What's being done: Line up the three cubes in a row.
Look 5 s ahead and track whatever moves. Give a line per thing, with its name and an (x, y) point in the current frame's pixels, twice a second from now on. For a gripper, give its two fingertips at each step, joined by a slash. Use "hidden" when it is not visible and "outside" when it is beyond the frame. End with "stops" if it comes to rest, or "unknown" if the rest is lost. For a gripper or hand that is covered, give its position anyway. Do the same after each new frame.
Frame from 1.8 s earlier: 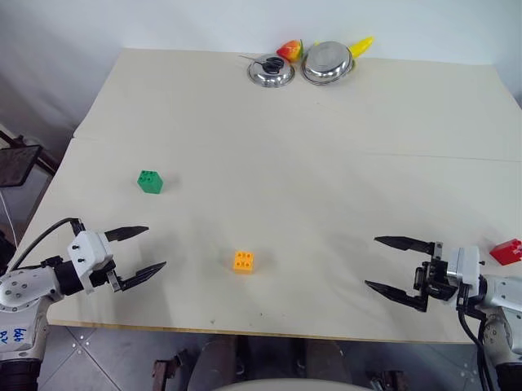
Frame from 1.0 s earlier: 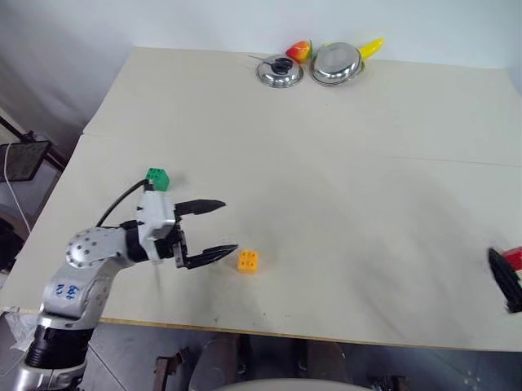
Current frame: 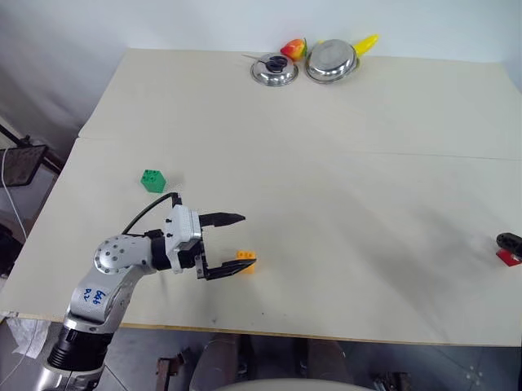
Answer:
red cube block: (511, 256) (465, 243) (420, 231) (382, 219) (368, 215) (367, 214) (362, 211) (357, 209) (355, 209) (358, 210) (364, 212)
green cube block: (153, 181) (148, 182) (143, 184) (141, 184) (141, 184) (140, 184) (138, 185) (136, 186) (136, 186) (140, 185) (146, 183)
orange cube block: (246, 261) (243, 261) (239, 261) (237, 261) (237, 261) (237, 261) (236, 261) (235, 261) (235, 261) (238, 261) (242, 261)
left gripper: (245, 218)/(257, 260) (239, 217)/(251, 258) (233, 216)/(245, 257) (231, 218)/(242, 260) (232, 219)/(243, 262) (233, 216)/(243, 260) (232, 215)/(242, 259) (230, 217)/(239, 260) (193, 209)/(210, 246) (115, 217)/(147, 235) (85, 215)/(124, 217)
right gripper: (514, 246)/(498, 240) (461, 233)/(452, 238) (409, 220)/(407, 236) (367, 210)/(371, 229) (358, 194)/(360, 222) (362, 196)/(359, 223) (356, 202)/(354, 222) (343, 202)/(345, 223) (346, 179)/(347, 212) (381, 184)/(373, 224) (404, 203)/(389, 242)

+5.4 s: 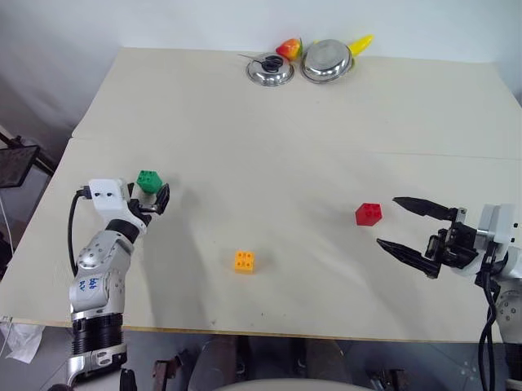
green cube block: (149, 182) (219, 189) (307, 198) (319, 211) stops
orange cube block: (244, 261) (244, 261) (244, 261) (246, 261) (246, 261) (245, 261) (244, 261) (244, 261) (248, 252) (261, 230) (273, 208)
left gripper: (133, 183)/(167, 183) (211, 186)/(228, 195) (305, 191)/(305, 209) (317, 205)/(318, 221) (316, 199)/(318, 223) (259, 208)/(264, 239) (165, 229)/(176, 264) (202, 247)/(204, 286) (242, 244)/(240, 272) (257, 224)/(257, 240) (269, 203)/(269, 218)
right gripper: (392, 199)/(376, 239) (409, 208)/(391, 248) (434, 218)/(411, 257) (438, 226)/(411, 264) (434, 228)/(407, 265) (405, 234)/(390, 277) (362, 245)/(365, 299) (373, 249)/(376, 299) (389, 257)/(387, 304) (402, 259)/(395, 304) (416, 254)/(402, 296)

